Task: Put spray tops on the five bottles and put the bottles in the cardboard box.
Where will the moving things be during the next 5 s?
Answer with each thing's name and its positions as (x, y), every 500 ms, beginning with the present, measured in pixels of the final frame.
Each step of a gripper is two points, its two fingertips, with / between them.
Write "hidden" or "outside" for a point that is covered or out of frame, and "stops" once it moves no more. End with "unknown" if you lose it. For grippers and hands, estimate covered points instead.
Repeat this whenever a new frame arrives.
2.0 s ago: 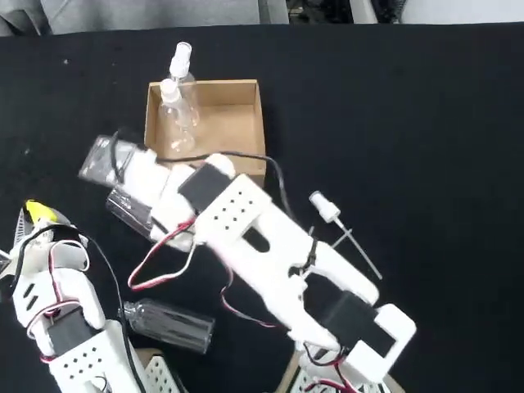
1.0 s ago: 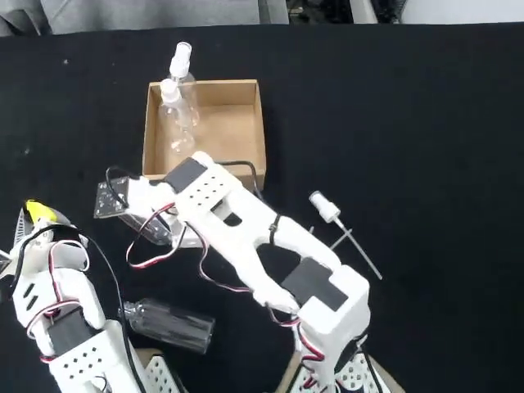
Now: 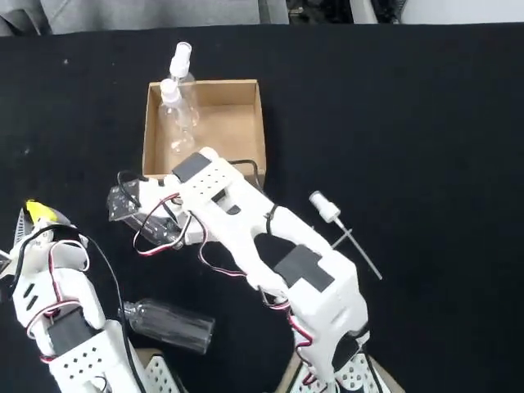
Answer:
clear plastic bottle: hidden hidden hidden hidden hidden hidden hidden (236, 235) (242, 246) (252, 245) (283, 231)
right gripper: (225, 246)/(224, 212) (229, 246)/(228, 211) (229, 246)/(227, 211) (229, 246)/(227, 212) (229, 247)/(228, 212) (229, 247)/(228, 213) (233, 246)/(231, 215) (236, 248)/(234, 221) (240, 258)/(238, 232) (246, 257)/(253, 232) (272, 239)/(291, 220)

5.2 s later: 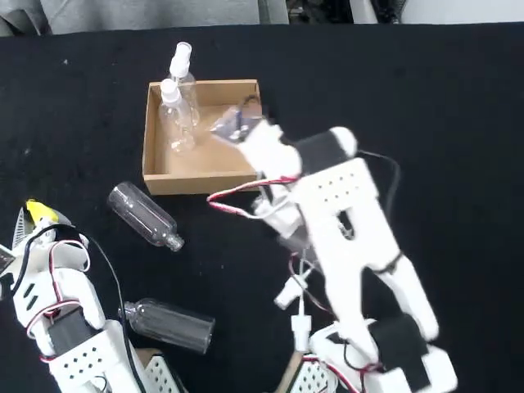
clear plastic bottle: (300, 225) (336, 213) (368, 197) (372, 182) (355, 189) (329, 196) (303, 199) (277, 203) (270, 202) (298, 201) (326, 200)
white spray top: (340, 227) (340, 227) (340, 227) (339, 227) (332, 231) (310, 235) (282, 239) (254, 242) (242, 244) stops
white spray top: (307, 275) (307, 275) (307, 275) (307, 275) (305, 274) (294, 272) (278, 272) (262, 271) (255, 271) stops
white spray top: (302, 303) (302, 303) (302, 303) (302, 303) (302, 303) (298, 304) (291, 305) (284, 306) stops
left gripper: (28, 201)/(22, 209) (28, 201)/(22, 209) (28, 201)/(22, 209) (28, 201)/(22, 209) (28, 201)/(22, 209) (28, 201)/(22, 209) (28, 201)/(22, 209) (28, 201)/(22, 209) (39, 197)/(32, 204) (68, 190)/(61, 196) (106, 191)/(99, 196)
right gripper: (287, 231)/(310, 214) (323, 214)/(349, 204) (355, 194)/(383, 192) (359, 180)/(386, 181) (342, 187)/(369, 188) (315, 192)/(343, 192) (288, 192)/(318, 191) (261, 192)/(292, 190) (252, 186)/(286, 182) (279, 182)/(318, 178) (305, 179)/(348, 175)

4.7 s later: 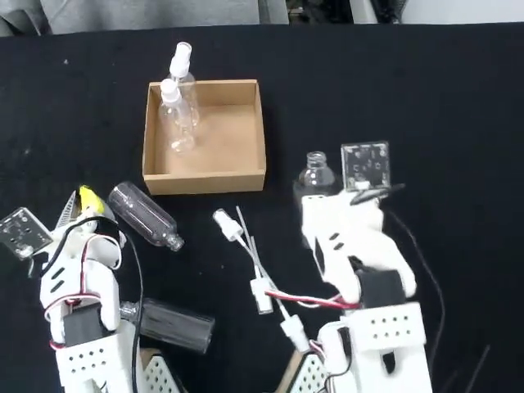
clear plastic bottle: (316, 201) (330, 199) (337, 198) stops
white spray top: (281, 307) (281, 307) (281, 307) (281, 307) (281, 307) (281, 307) (281, 307) (279, 309) (274, 313) stops
left gripper: (83, 187)/(75, 192) (124, 193)/(117, 197) (166, 206)/(158, 208) (199, 223)/(188, 219) (219, 222)/(203, 215) (226, 221)/(208, 219) (234, 219)/(213, 223) (233, 219)/(213, 226) (231, 219)/(214, 225) stops
right gripper: (296, 183)/(337, 178) (310, 178)/(354, 175) (317, 177)/(362, 176) stops

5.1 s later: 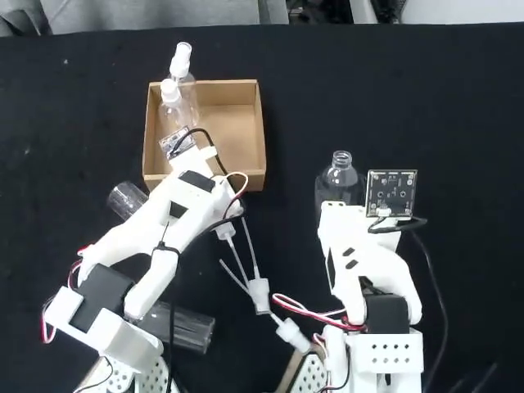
clear plastic bottle: (337, 198) (337, 198) (331, 199) (325, 200) (311, 202) (298, 204) (286, 204) (274, 205) (264, 206) (258, 209) (255, 211)
white spray top: (232, 248) (225, 249) (206, 231) (187, 213) (172, 202) (157, 192) (141, 185) (126, 178) (112, 173) (101, 172) (109, 173)
left gripper: (228, 221)/(216, 226) (219, 219)/(208, 225) (195, 194)/(185, 203) (171, 168)/(163, 182) (154, 160)/(147, 173) (136, 153)/(130, 166) (118, 150)/(113, 163) (99, 147)/(96, 160) (80, 147)/(79, 159) (63, 149)/(62, 161) (71, 149)/(71, 161)
right gripper: (317, 177)/(361, 176) (317, 177)/(361, 176) (310, 178)/(354, 175) (304, 180)/(347, 174) (288, 184)/(331, 175) (273, 188)/(315, 176) (260, 190)/(299, 174) (247, 191)/(284, 173) (237, 196)/(272, 174) (231, 206)/(266, 180) (227, 213)/(258, 184)

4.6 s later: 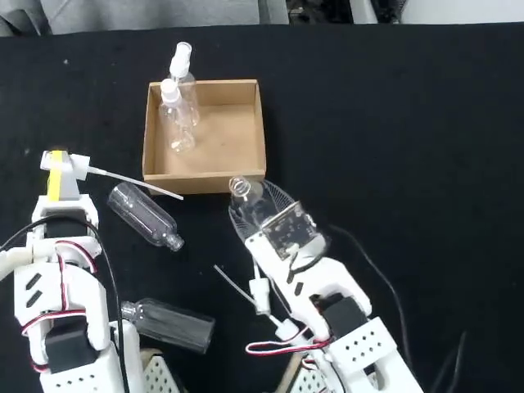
clear plastic bottle: (257, 210) (255, 211) (252, 213) (251, 214) stops
white spray top: (98, 172) (111, 174) (125, 175) (135, 176) (136, 176) (150, 177) (142, 173) (136, 165) (148, 171) (161, 178) (183, 189)
left gripper: (59, 150)/(59, 161) (74, 149)/(73, 161) (89, 149)/(88, 160) (102, 148)/(99, 160) (103, 148)/(101, 160) (121, 148)/(118, 159) (110, 145)/(108, 157) (103, 138)/(101, 150) (117, 143)/(114, 155) (132, 149)/(128, 160) (159, 156)/(153, 166)
right gripper: (230, 208)/(264, 181) (227, 214)/(256, 185) (223, 219)/(248, 190) (221, 223)/(243, 192) stops

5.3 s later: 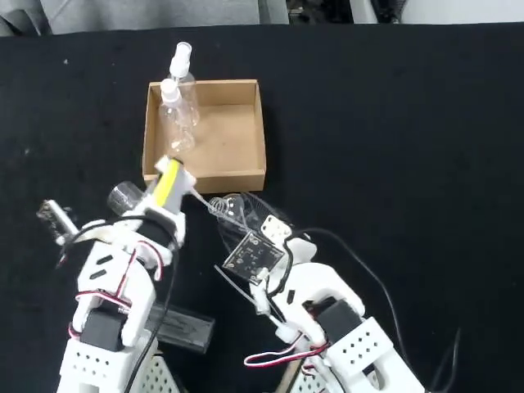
white spray top: (197, 196) (211, 204) (217, 208) (218, 211) (220, 214) (223, 217) (224, 216) (224, 214) (225, 211) (225, 208) (225, 204)
left gripper: (177, 160)/(170, 170) (196, 169)/(186, 176) (204, 175)/(193, 181) (205, 179)/(193, 185) (206, 184)/(194, 190) (211, 192)/(197, 196) (212, 189)/(187, 196) (191, 174)/(163, 189) (183, 172)/(157, 187) (192, 182)/(166, 193) (202, 192)/(176, 198)

